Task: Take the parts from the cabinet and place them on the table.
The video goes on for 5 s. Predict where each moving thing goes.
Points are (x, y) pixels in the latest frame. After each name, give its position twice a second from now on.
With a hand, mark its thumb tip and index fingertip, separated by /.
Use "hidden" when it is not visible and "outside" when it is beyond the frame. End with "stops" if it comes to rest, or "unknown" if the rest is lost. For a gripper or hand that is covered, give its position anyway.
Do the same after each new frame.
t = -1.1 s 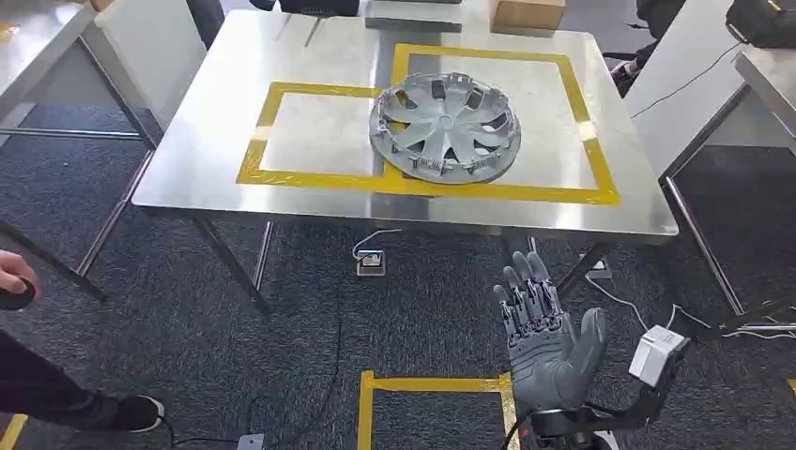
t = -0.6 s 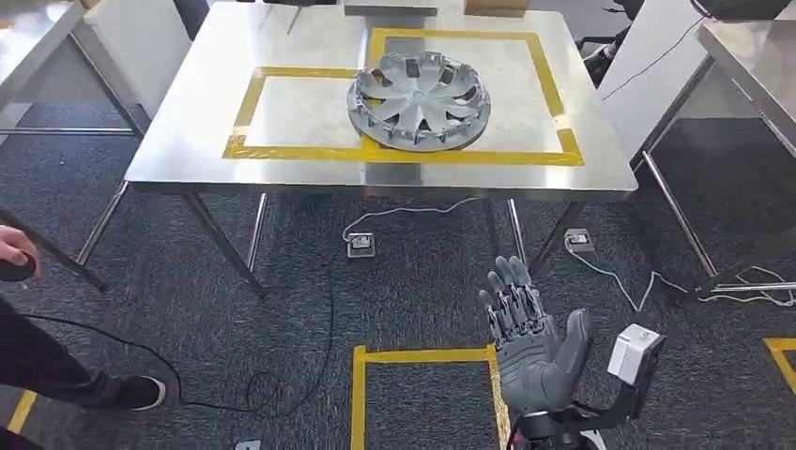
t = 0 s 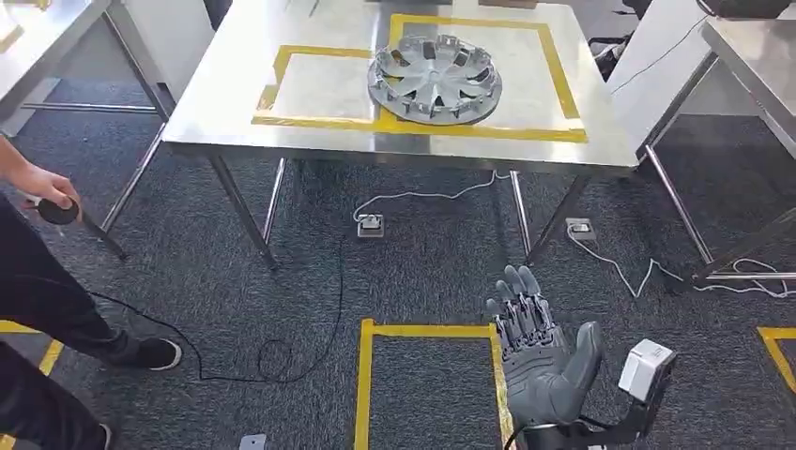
right grey robot hand: (591, 324)/(524, 267) (578, 315)/(514, 261) (565, 306)/(504, 256) (556, 299)/(498, 251) (565, 301)/(517, 247) (577, 289)/(540, 239) (614, 294)/(581, 236) (636, 293)/(604, 238) (656, 290)/(624, 240) (708, 278)/(677, 228) (762, 273)/(732, 216)
human hand on the left: (68, 204)/(81, 215) (74, 180)/(85, 191) (80, 157)/(89, 167) (91, 133)/(97, 143) (113, 114)/(118, 124) (59, 133)/(66, 144) outside outside outside outside outside

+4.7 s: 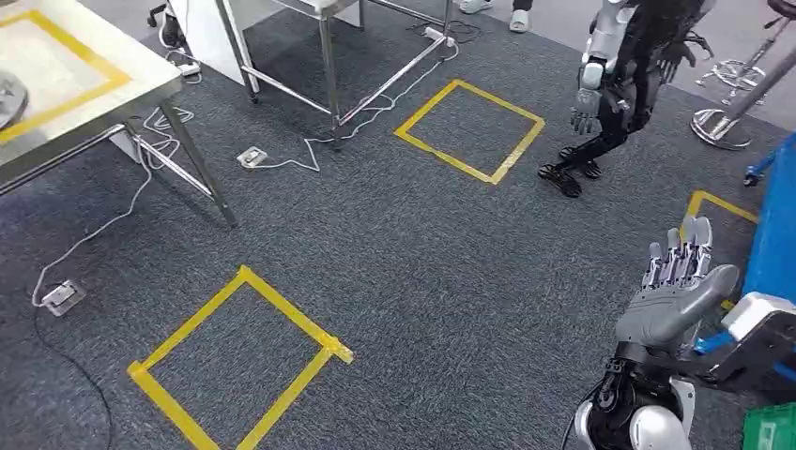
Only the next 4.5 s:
right grey robot hand: (734, 270)/(703, 219) (781, 275)/(751, 214) (764, 265)/(735, 205) (784, 278)/(756, 212) (791, 284)/(763, 217) (794, 290)/(771, 219) (776, 267)/(752, 199) (794, 277)/(765, 206) (788, 266)/(758, 197) (783, 256)/(750, 187)

